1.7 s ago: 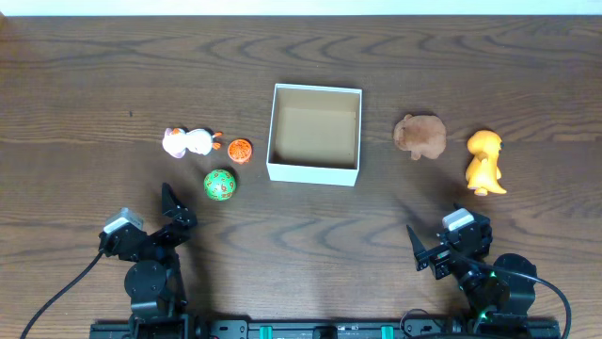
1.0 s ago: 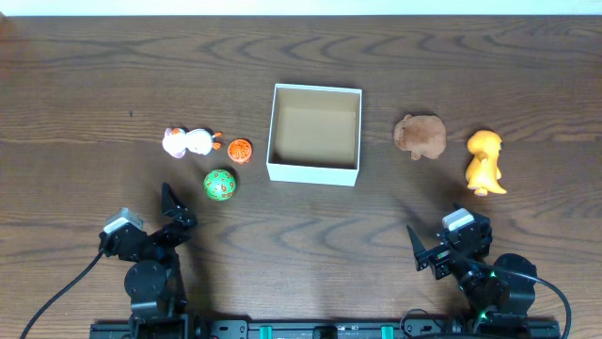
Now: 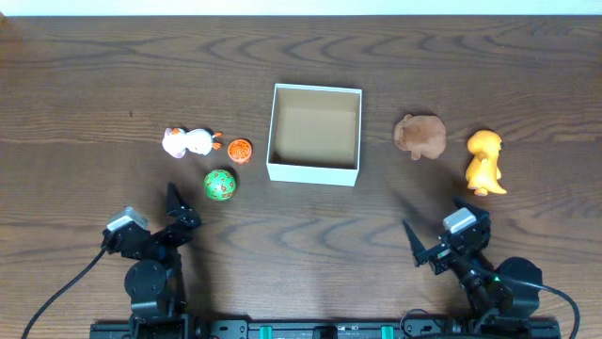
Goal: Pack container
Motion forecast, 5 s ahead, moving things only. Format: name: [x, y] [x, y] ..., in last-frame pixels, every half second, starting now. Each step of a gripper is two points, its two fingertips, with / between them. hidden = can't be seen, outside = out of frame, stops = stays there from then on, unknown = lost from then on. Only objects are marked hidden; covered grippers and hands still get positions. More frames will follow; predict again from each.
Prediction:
brown plush animal: [420, 137] [420, 137] [420, 137] [420, 137] [420, 137] [421, 137] [385, 125] [349, 113] [312, 102] [306, 121] [302, 128]
robot's left gripper: [131, 206]/[172, 185] [157, 197]/[200, 186] [148, 170]/[193, 152] [155, 170]/[201, 152] [157, 172]/[203, 156] stops
robot's right gripper: [404, 222]/[448, 196] [400, 217]/[442, 191] [420, 164]/[465, 152] [422, 134]/[465, 130] [421, 121]/[464, 125] [404, 132]/[445, 130] [422, 129]/[424, 129] [395, 87]/[400, 87] [311, 100]/[317, 99] [291, 125]/[309, 124] [287, 115]/[323, 110]

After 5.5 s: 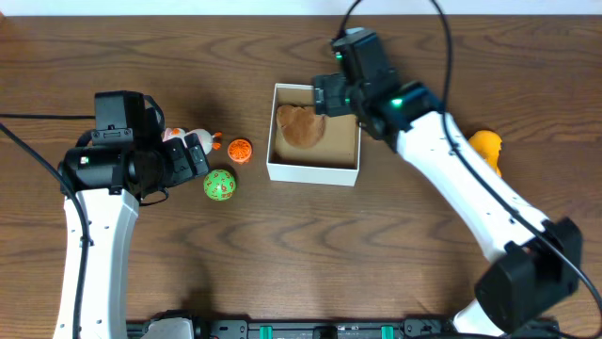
yellow animal toy: [484, 163] [484, 163] [484, 163] [484, 163] [479, 165] [430, 132] [362, 91] [336, 119] [336, 129] [336, 135] [336, 135]
robot's right gripper: [323, 87]/[363, 82] [461, 110]/[508, 129] [464, 157]/[503, 179] [469, 167]/[498, 184] [482, 176]/[482, 176] [443, 106]/[444, 106] [351, 106]/[352, 107] [341, 133]/[341, 133] [329, 127]/[353, 134] [326, 107]/[361, 106] [464, 101]/[512, 122]

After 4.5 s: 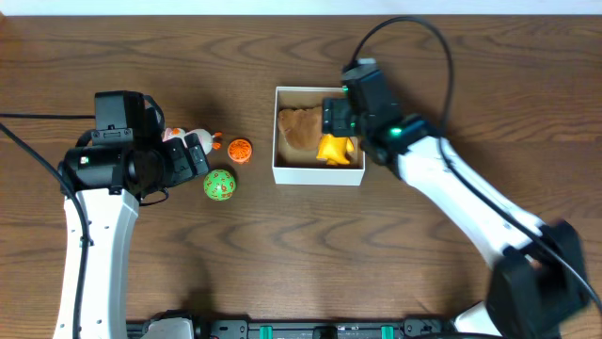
robot's left gripper: [157, 175]/[204, 159] [157, 169]/[203, 153] [168, 150]/[207, 141] [185, 135]/[218, 135] [190, 140]/[205, 141] [193, 148]/[194, 148] [226, 129]/[227, 129] [302, 139]/[303, 139] [298, 152]/[310, 157] [292, 133]/[318, 143] [204, 147]/[241, 149]
robot's right gripper: [329, 105]/[366, 104] [470, 103]/[518, 126] [486, 118]/[528, 147] [485, 121]/[527, 149] [485, 123]/[527, 151] [483, 127]/[526, 155] stops

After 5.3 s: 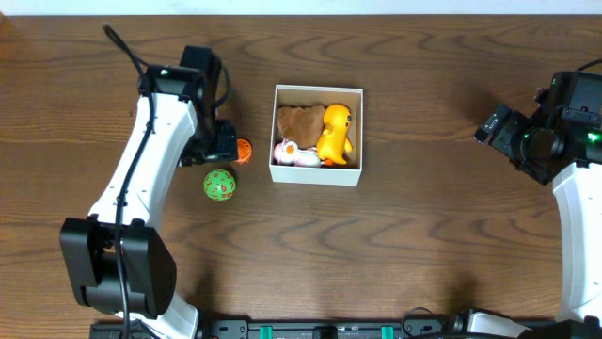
green patterned ball: [219, 185] [219, 185] [219, 185] [229, 177] [280, 139] hidden hidden hidden [336, 156] [343, 160] [342, 159]
robot's left gripper: [193, 162]/[228, 160] [205, 186]/[240, 185] [205, 190]/[233, 189] [207, 188]/[226, 188] [248, 123]/[269, 127] [321, 144]/[337, 152] [314, 141]/[352, 159] [305, 122]/[330, 132] [316, 145]/[324, 148] [335, 164]/[338, 166] [301, 128]/[329, 141]

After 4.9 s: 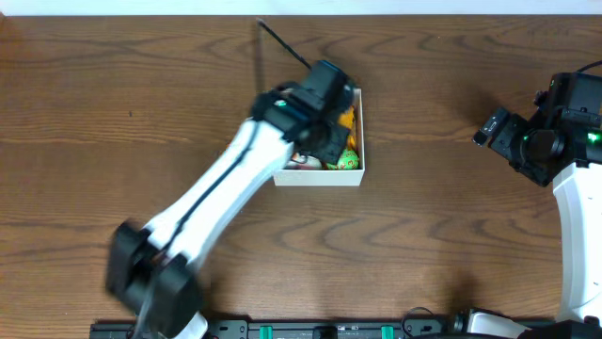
robot's left gripper: [320, 137]/[340, 146] [212, 126]/[247, 129] [215, 149]/[254, 150] [221, 151]/[259, 152] [222, 147]/[253, 148] [224, 149]/[252, 151] [227, 154]/[248, 155] [223, 152]/[243, 154] [273, 115]/[295, 123] [308, 138]/[330, 148] [283, 112]/[326, 129]
robot's right gripper: [480, 132]/[522, 160] [480, 132]/[522, 160] [480, 132]/[522, 161] [480, 132]/[522, 161] [480, 132]/[522, 161] [480, 132]/[522, 161] [480, 132]/[522, 161] [480, 132]/[522, 161] [480, 132]/[522, 160] [479, 134]/[521, 162] [476, 122]/[520, 146]

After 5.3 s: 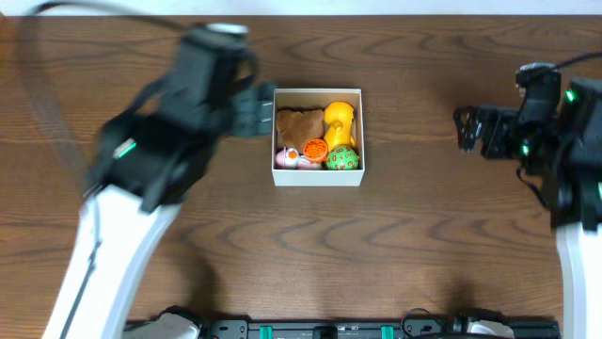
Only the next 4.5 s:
robot's left gripper: [193, 88]/[255, 95] [121, 127]/[192, 122] [122, 127]/[192, 122] [122, 127]/[192, 121] [122, 127]/[192, 122] [122, 127]/[192, 122] [122, 127]/[192, 122] [122, 127]/[192, 122] [121, 129]/[191, 124] [85, 148]/[150, 128]
robot's right gripper: [456, 113]/[506, 115] [467, 166]/[536, 146] [465, 175]/[533, 155] [468, 175]/[536, 156] [453, 193]/[515, 179] [422, 216]/[471, 204] [416, 218]/[462, 206] stops

